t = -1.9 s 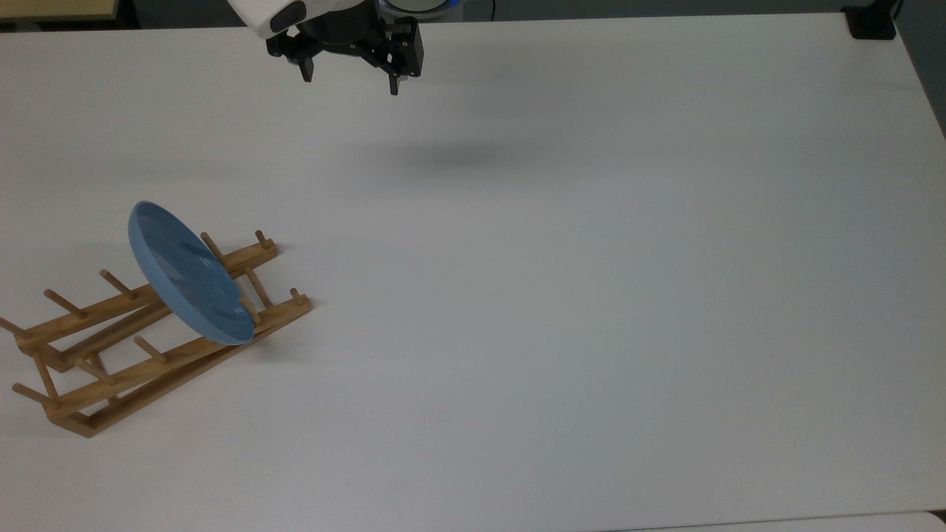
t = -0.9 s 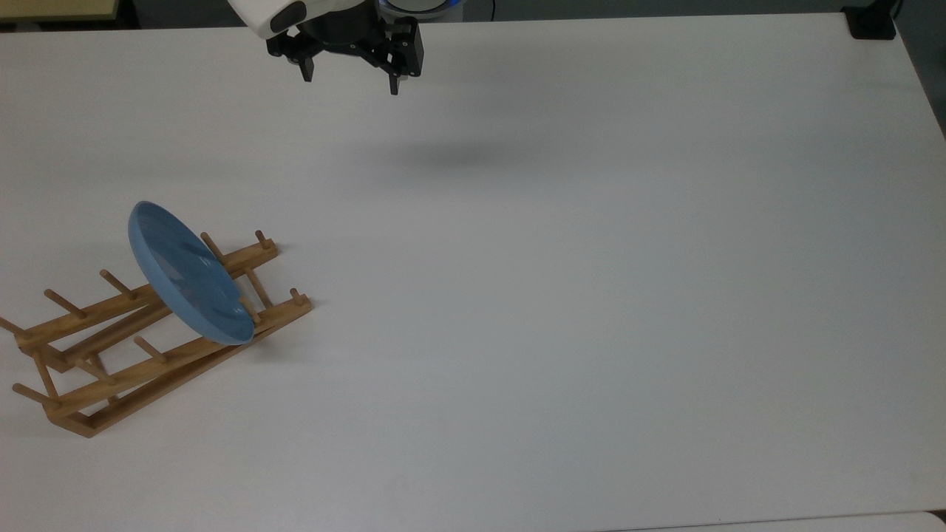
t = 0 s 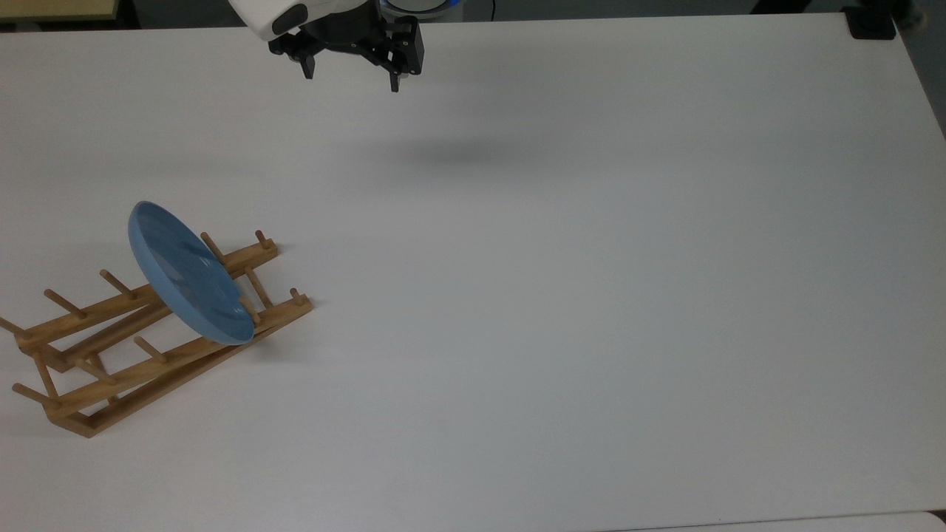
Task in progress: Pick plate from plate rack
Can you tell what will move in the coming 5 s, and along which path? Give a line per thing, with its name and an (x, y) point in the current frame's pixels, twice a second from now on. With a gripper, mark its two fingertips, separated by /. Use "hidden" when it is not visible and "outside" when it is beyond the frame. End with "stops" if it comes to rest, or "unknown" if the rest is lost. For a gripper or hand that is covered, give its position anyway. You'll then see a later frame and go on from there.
gripper: (314, 72)/(392, 84) (312, 72)/(390, 83) (297, 69)/(375, 83) (274, 77)/(354, 93) (199, 93)/(283, 103) (145, 107)/(232, 108) (112, 131)/(196, 133) (96, 174)/(169, 175) (116, 213)/(157, 213) (116, 221)/(150, 221) (110, 222)/(140, 222)

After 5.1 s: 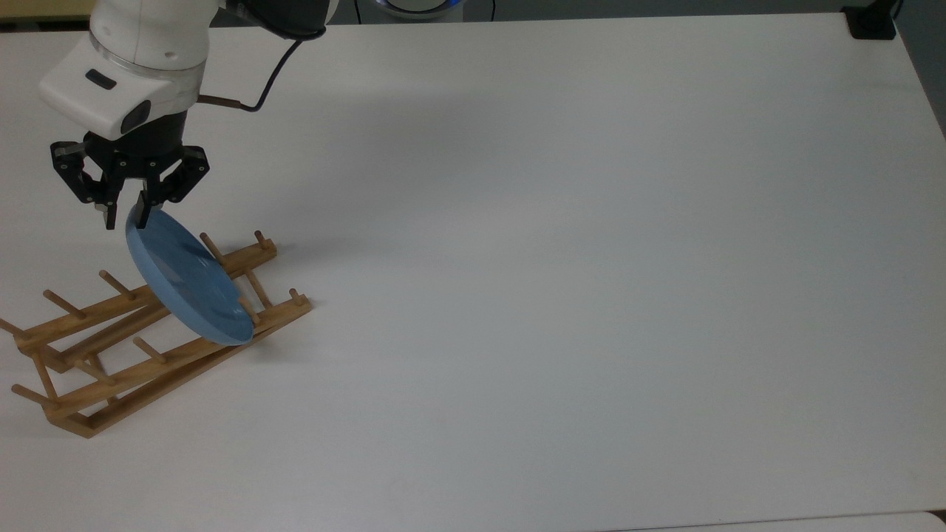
blue plate: (189, 275) (189, 275) (185, 276) (193, 278) (206, 280) (188, 258) (193, 242) (276, 198) (370, 131) (377, 129) (338, 136)
gripper: (110, 223)/(139, 223) (116, 232)/(143, 231) (113, 239)/(133, 239) (130, 248)/(141, 248) (141, 251)/(149, 251) (115, 220)/(123, 221) (114, 191)/(122, 193) (193, 151)/(201, 152) (295, 107)/(301, 106) (308, 123)/(314, 122) (273, 133)/(278, 132)

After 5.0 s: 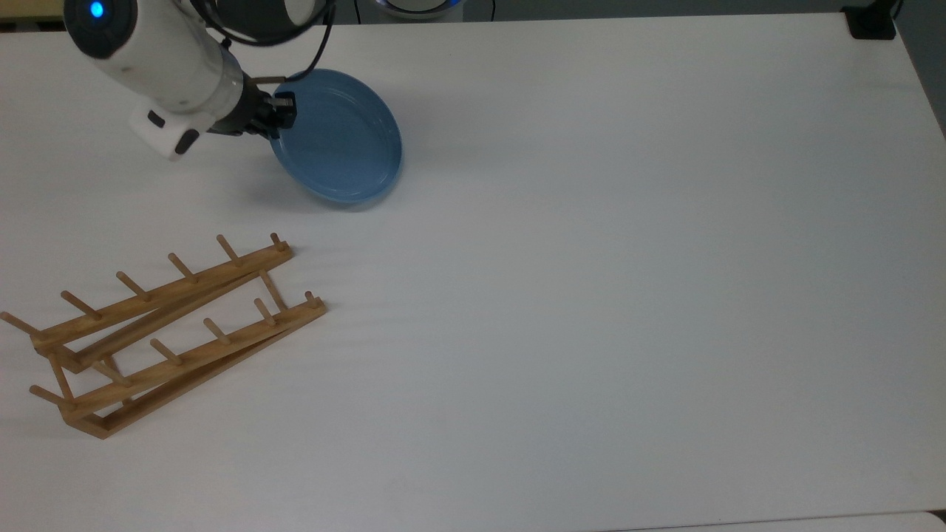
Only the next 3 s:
blue plate: (336, 136) (322, 142) stops
gripper: (273, 134)/(278, 133) (257, 147)/(265, 146) (236, 151)/(259, 148) (234, 152)/(261, 149) (216, 122)/(286, 122) (270, 56)/(349, 60) (282, 52)/(361, 58)

